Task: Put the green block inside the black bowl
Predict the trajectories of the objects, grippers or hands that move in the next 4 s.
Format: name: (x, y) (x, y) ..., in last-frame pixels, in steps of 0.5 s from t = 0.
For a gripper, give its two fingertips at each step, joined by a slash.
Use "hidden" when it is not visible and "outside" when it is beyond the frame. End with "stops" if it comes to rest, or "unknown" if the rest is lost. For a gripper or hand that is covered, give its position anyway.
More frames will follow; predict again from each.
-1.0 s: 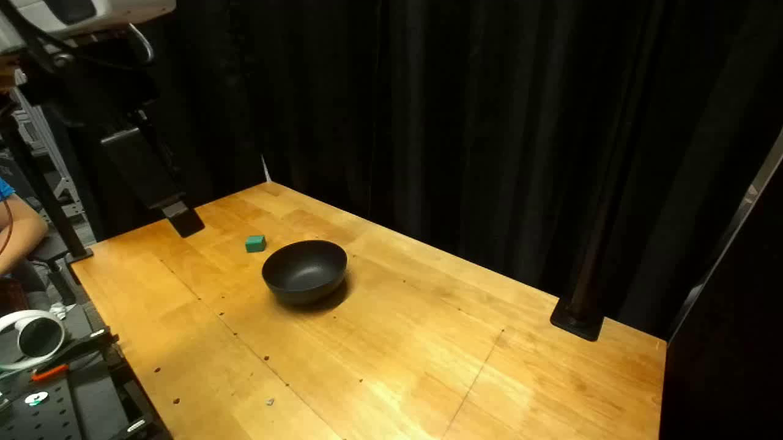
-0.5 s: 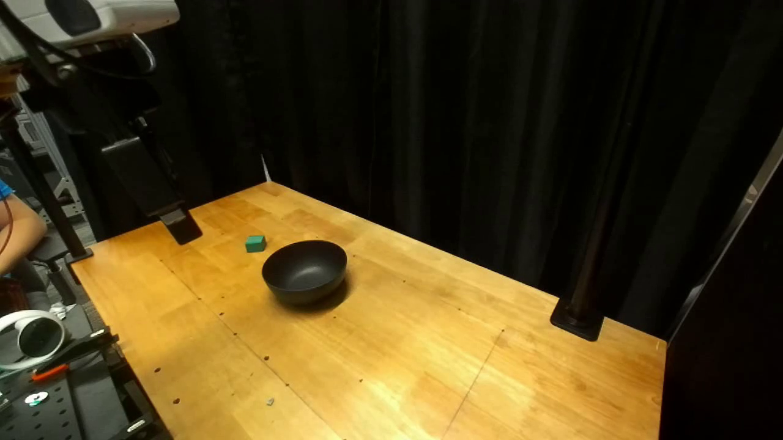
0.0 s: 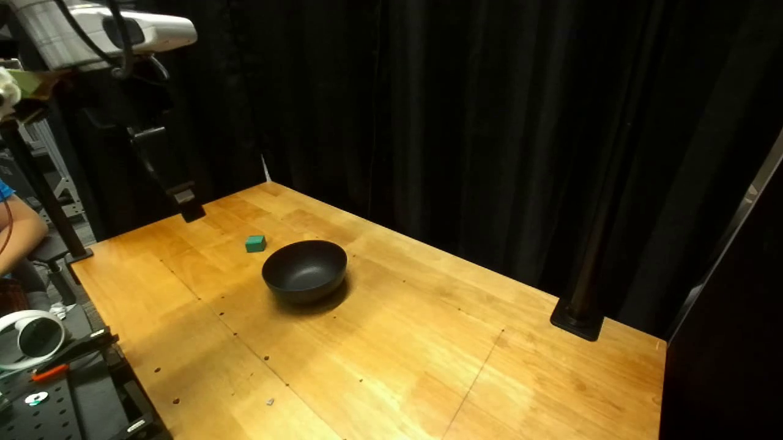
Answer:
green block: (254, 243) (254, 243) (254, 243) (254, 245) (254, 246) (255, 246) (272, 235) (300, 248) (313, 284)
gripper: (197, 217)/(184, 203) (211, 210)/(189, 204) (237, 225)/(211, 219) (253, 238)/(228, 232) (264, 243)/(239, 237) (269, 251)/(257, 249) (278, 237)/(267, 234) (323, 224)/(313, 222) (306, 238)/(290, 234)

